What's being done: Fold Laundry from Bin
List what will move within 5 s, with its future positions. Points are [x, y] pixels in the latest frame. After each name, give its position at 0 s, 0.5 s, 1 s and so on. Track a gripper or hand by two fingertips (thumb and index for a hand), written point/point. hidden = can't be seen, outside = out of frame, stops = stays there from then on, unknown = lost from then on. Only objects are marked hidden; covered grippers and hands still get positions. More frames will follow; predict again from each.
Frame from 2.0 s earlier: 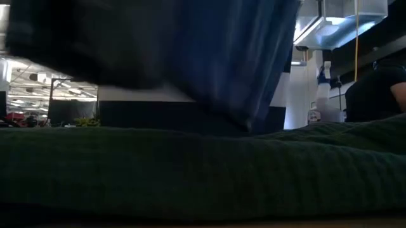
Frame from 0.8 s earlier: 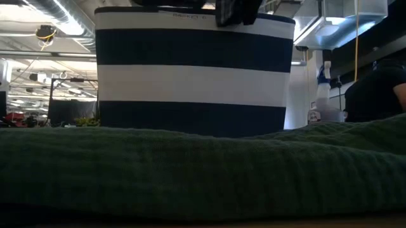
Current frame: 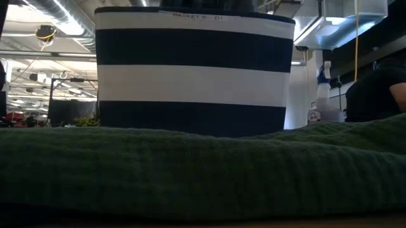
navy and white striped basket: [194, 82] [194, 82] [194, 82] [194, 82] [193, 81] [192, 80] [195, 79] [195, 79] [196, 81] [200, 84] [203, 86]
blue plaid garment: [206, 3] [205, 7] [203, 12] [196, 20] [197, 36] [200, 51] hidden hidden hidden hidden hidden
robot's left gripper: outside outside outside [189, 8]/[189, 8] [171, 16]/[171, 16] [167, 30]/[166, 31] [167, 19]/[164, 23] [155, 10]/[150, 13] [169, 2]/[164, 2] [171, 61]/[169, 60] [175, 29]/[174, 29]
robot's right gripper: outside outside outside outside [200, 9]/[200, 9] [218, 42]/[218, 42] [223, 22]/[221, 23] [242, 22]/[239, 24] [224, 3]/[221, 9] [211, 58]/[210, 60] [214, 29]/[214, 29]

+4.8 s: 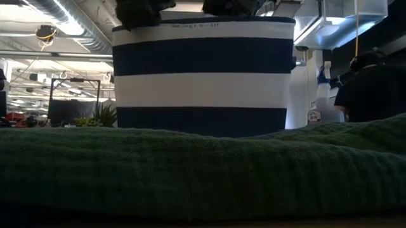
robot's left gripper: [171, 58]/[169, 58] outside outside outside outside outside outside outside [127, 19]/[115, 19] [95, 67]/[52, 74] [34, 139]/outside
robot's right gripper: [207, 52]/[207, 53] outside outside [235, 4]/[235, 4] [219, 68]/[219, 68] [215, 72]/[215, 72] outside outside [361, 41]/[357, 41] outside/[380, 45] outside/[375, 109]

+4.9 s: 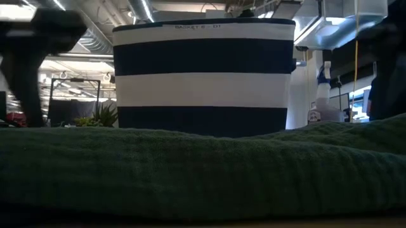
folded green garment: [206, 172] [207, 172] [211, 170] [216, 167] [217, 165] [217, 160] [221, 77] hidden [209, 1] [206, 19] [203, 35]
robot's left gripper: [41, 126]/outside [75, 139]/[26, 169] [127, 143]/[92, 172] [141, 144]/[109, 171] [140, 145]/[109, 172] [149, 149]/[128, 168] [138, 112]/[136, 114] outside outside [160, 8]/[159, 9] [161, 53]/[160, 53]
robot's right gripper: outside/[371, 94] outside/[379, 138] outside/[354, 123] outside/[348, 122] [383, 142]/[330, 107] [346, 159]/[314, 138] [313, 102]/[309, 100] outside outside [231, 10]/[231, 10] [237, 54]/[237, 53]

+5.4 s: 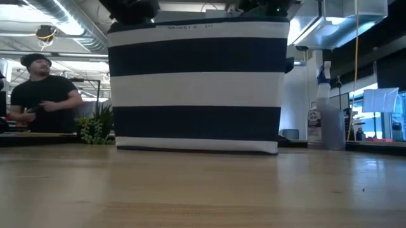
navy and white striped basket: [199, 85] [188, 84] [185, 84] [185, 84] [185, 84] [185, 84] [185, 84] [185, 84] [185, 84] [182, 84] [178, 84]
hand on the left: [27, 110]/[35, 115] [72, 111]/[77, 116] outside outside outside [278, 119]/[279, 128] outside [396, 138]/[400, 142] outside outside outside
robot's left gripper: [161, 54]/[158, 57] [152, 51]/[147, 55] [146, 39]/[141, 41] [157, 25]/[154, 23] [164, 71]/[161, 70] [166, 53]/[164, 53] [139, 30]/[141, 30] [116, 48]/[119, 45] [120, 48]/[124, 44] [124, 60]/[129, 55] [123, 58]/[128, 52]
robot's right gripper: [239, 55]/[236, 54] [251, 39]/[245, 41] [250, 33]/[245, 35] [230, 2]/[228, 8] [221, 59]/[221, 60] [222, 51]/[222, 52] [242, 30]/[242, 31] [265, 38]/[270, 42] [269, 42]/[276, 50] [256, 52]/[263, 62] [256, 37]/[262, 49]

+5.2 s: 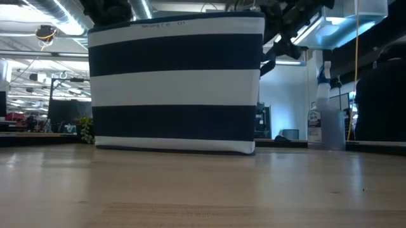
navy and white striped basket: [176, 84] [181, 82] [185, 80] [190, 79] [193, 81] [194, 82] [197, 85] [198, 91] [199, 97] stops
hand on the left: outside outside outside outside outside outside outside outside outside [367, 133]/[372, 136] [319, 129]/[323, 134]
robot's left gripper: [124, 57]/[129, 51] [128, 66]/[131, 64] [143, 48]/[143, 48] [154, 49]/[154, 49] [159, 60]/[159, 60] [159, 59]/[159, 59] [162, 55]/[162, 55] [160, 56]/[160, 56] [162, 72]/[162, 72] stops
robot's right gripper: [253, 45]/[260, 55] [248, 49]/[252, 55] [246, 30]/[246, 30] [247, 21]/[248, 22] [247, 4]/[245, 6] [244, 39]/[237, 36] [251, 44]/[251, 44] [254, 51]/[255, 50] [255, 61]/[255, 58] [258, 44]/[259, 35] [210, 9]/[210, 9]

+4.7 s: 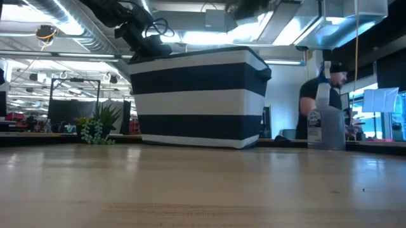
navy and white striped basket: [199, 99] [199, 99] [199, 99] [199, 101] [210, 102] stops
hand on the left: [354, 129]/[358, 132] [296, 129]/[300, 135] [265, 137]/[267, 140] [274, 137]/[271, 141] outside outside outside outside outside outside outside
robot's left gripper: [161, 73]/[162, 73] [162, 73]/[162, 73] [163, 72]/[165, 72] [163, 48]/[170, 48] [175, 29]/[182, 28] [171, 0]/outside outside outside outside [104, 38]/[104, 38] [105, 57]/[105, 57]
robot's right gripper: [236, 21]/[237, 17] [206, 44]/[206, 44] [214, 72]/[214, 72] [224, 79]/[224, 79] [248, 91]/[248, 91] [238, 52]/[238, 52] [262, 12]/[262, 12] [285, 33]/[285, 33] [320, 17]/[320, 17] [311, 55]/[311, 55] [310, 60]/[310, 60]

